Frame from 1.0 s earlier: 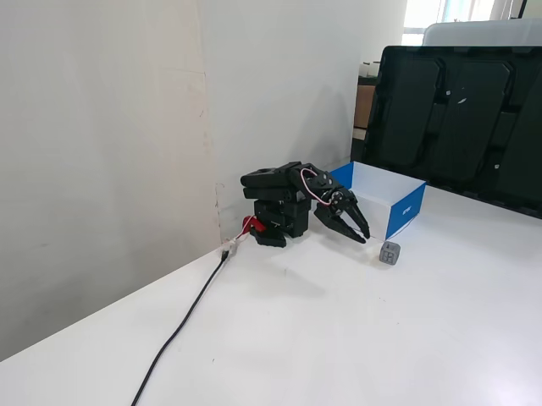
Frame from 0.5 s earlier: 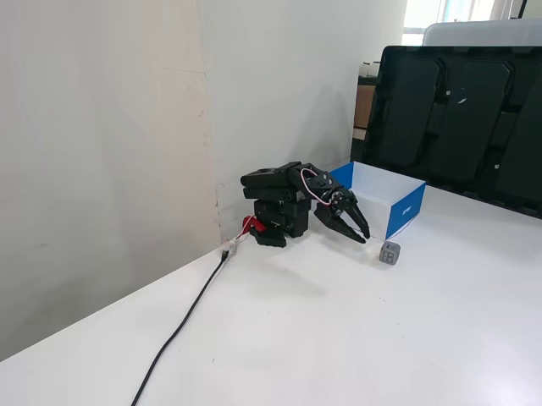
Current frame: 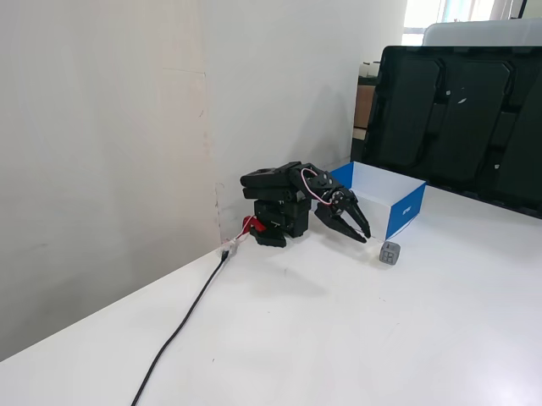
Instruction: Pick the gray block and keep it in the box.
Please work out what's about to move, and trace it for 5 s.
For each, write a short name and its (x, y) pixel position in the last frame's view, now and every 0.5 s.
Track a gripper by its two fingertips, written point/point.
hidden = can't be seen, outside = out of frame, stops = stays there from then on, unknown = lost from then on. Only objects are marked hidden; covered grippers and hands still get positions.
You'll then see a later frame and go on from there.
gray block: (390, 253) (390, 253) (390, 253) (390, 253) (390, 246) (392, 229) (390, 202) (381, 154) (373, 151) hidden hidden
black robot gripper: (365, 243)/(369, 237) (367, 215)/(371, 210) (379, 204)/(401, 197) (377, 233)/(411, 230) (378, 243)/(416, 245) (381, 230)/(410, 231) (381, 207)/(402, 206) (378, 164)/(390, 155) (375, 161)/(383, 154) (389, 166)/(406, 156) (392, 189)/(399, 187)

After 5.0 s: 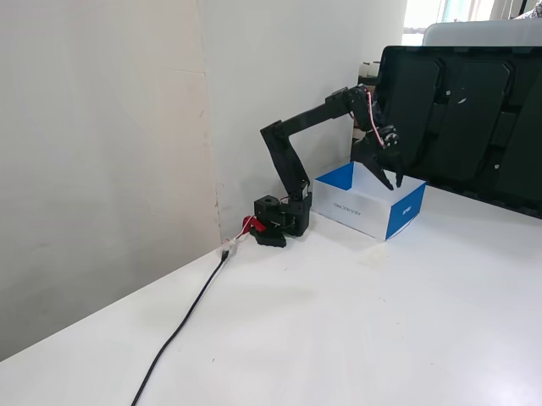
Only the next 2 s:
black robot gripper: (392, 189)/(399, 187) (383, 250)/(390, 249) (368, 255)/(374, 253) (357, 255)/(362, 252) (351, 251)/(356, 249)

